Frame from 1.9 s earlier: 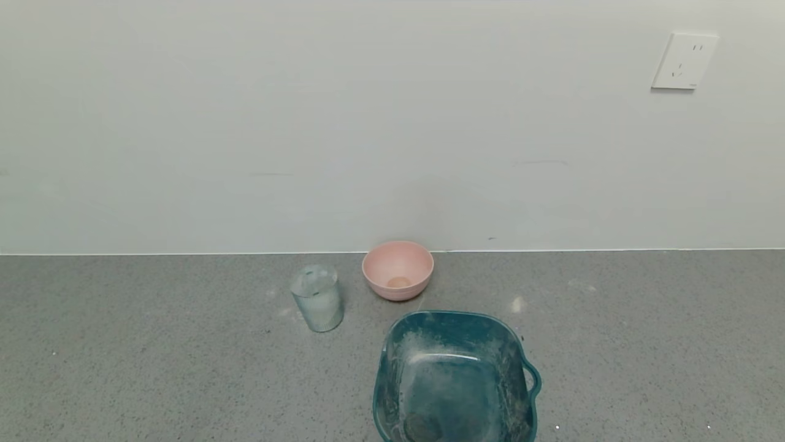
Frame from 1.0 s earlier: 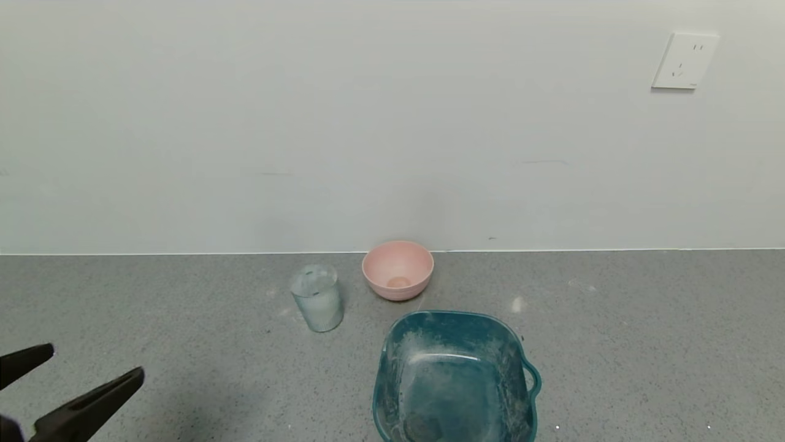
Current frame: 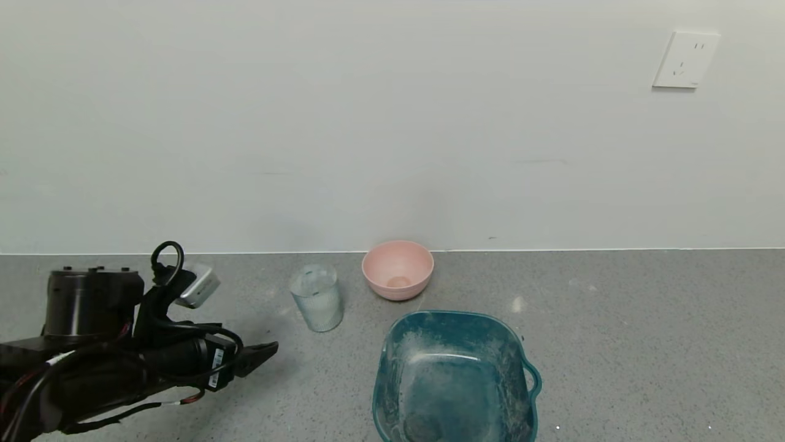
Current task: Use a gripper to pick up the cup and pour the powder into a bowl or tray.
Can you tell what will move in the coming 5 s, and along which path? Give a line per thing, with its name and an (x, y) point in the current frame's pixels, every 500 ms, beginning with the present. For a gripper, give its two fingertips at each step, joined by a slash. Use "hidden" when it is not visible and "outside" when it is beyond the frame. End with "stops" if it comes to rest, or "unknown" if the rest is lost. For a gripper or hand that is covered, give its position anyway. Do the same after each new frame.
robot's left gripper: (218, 328)/(272, 345) (247, 330)/(296, 347) (267, 318)/(313, 332) (279, 312)/(324, 323) (285, 310)/(330, 320) (290, 305)/(334, 315) (292, 301)/(337, 310) (296, 301)/(340, 310) (298, 296)/(341, 305) stops

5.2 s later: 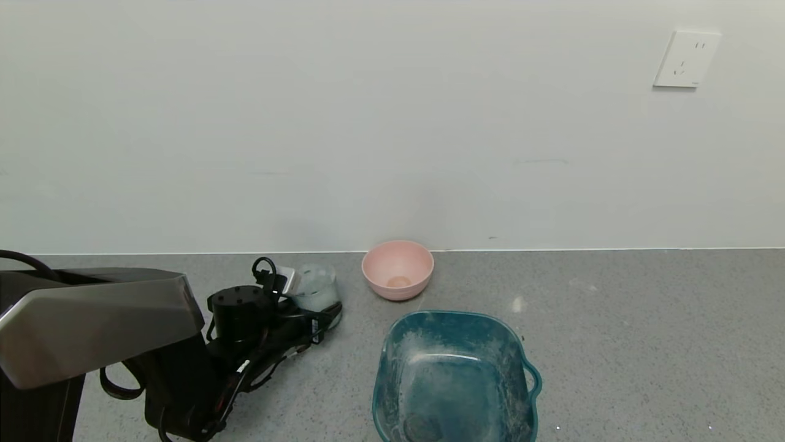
translucent blue cup: (316, 298) (312, 277) (326, 245) (355, 244) (383, 253) (411, 264) (427, 276) (433, 287) (426, 296) (422, 297) (420, 296)
robot's left gripper: (303, 297)/(335, 303) (294, 279)/(328, 285) (306, 243)/(344, 254) (333, 241)/(370, 262) (360, 242)/(394, 272) (385, 246)/(415, 283) (400, 254)/(424, 295) (408, 261)/(422, 305) (406, 265)/(410, 309) (401, 266)/(401, 311) (405, 262)/(399, 307)

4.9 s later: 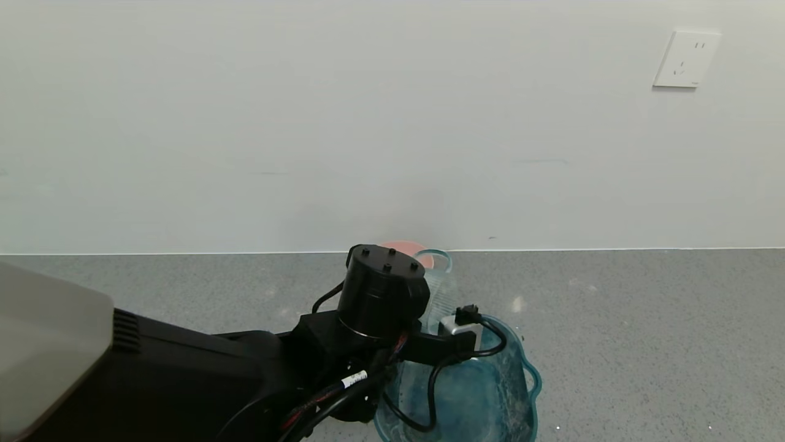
robot's left gripper: (404, 263)/(399, 307) (410, 266)/(400, 310) (411, 270)/(396, 312) (416, 272)/(397, 314) (422, 275)/(400, 316) (427, 278)/(404, 319) (430, 267)/(412, 309) (435, 268)/(412, 308) (433, 271)/(408, 309) stops

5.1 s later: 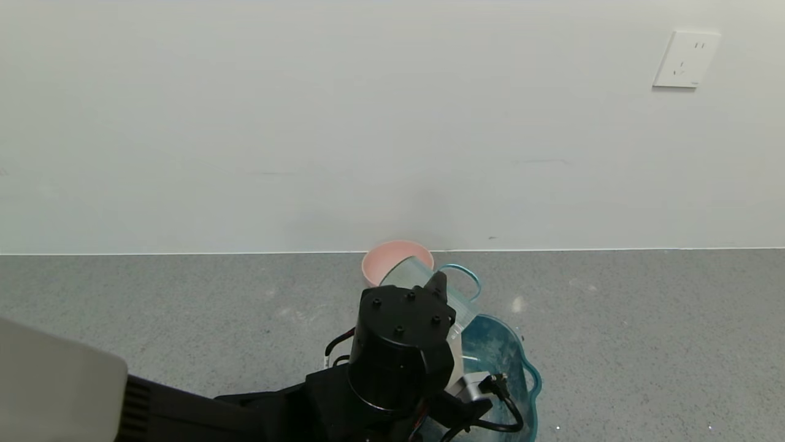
translucent blue cup: (428, 302) (427, 302) (426, 303) (425, 305) (425, 305) (424, 306) (423, 306) (419, 306) (410, 305) (394, 301) (362, 291)
robot's left gripper: (432, 276)/(405, 313) (432, 277)/(404, 313) (431, 278)/(404, 315) (431, 279)/(403, 316) (430, 280)/(403, 316) (430, 280)/(402, 317) (428, 283)/(401, 319) (424, 278)/(399, 315) (411, 276)/(401, 319) (390, 275)/(395, 320) (356, 262)/(376, 305)

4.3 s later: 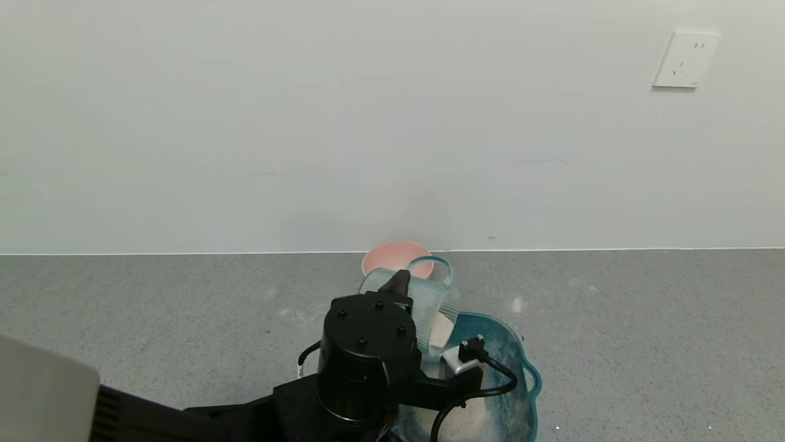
translucent blue cup: (405, 304) (373, 294) (340, 284) (316, 276) (297, 268) (285, 254) (290, 257) (300, 269) (303, 279) (305, 288) (305, 290)
robot's left gripper: (399, 276)/(398, 321) (372, 269)/(386, 314) (310, 268)/(342, 306) (271, 261)/(317, 286) (266, 271)/(314, 282) (260, 258)/(304, 261) (271, 261)/(310, 259) (283, 276)/(319, 273) (287, 285)/(322, 282) (287, 289)/(324, 286) (282, 291)/(327, 288)

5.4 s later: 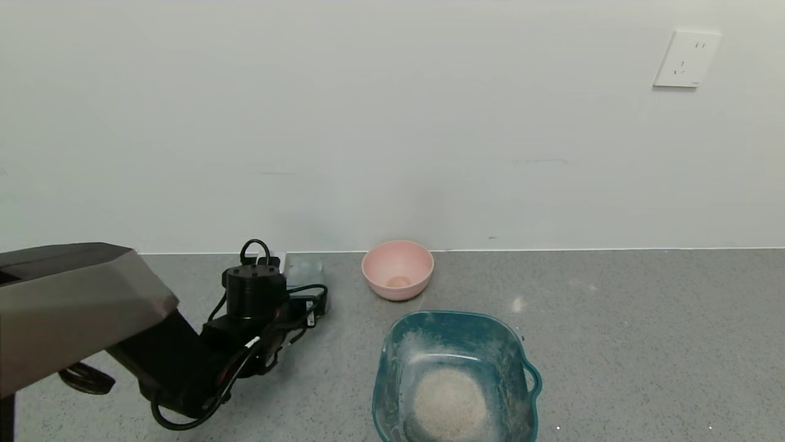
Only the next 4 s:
robot's left gripper: (270, 295)/(320, 293) (219, 287)/(284, 287) (94, 289)/(185, 287) outside/(7, 347) outside outside outside outside outside

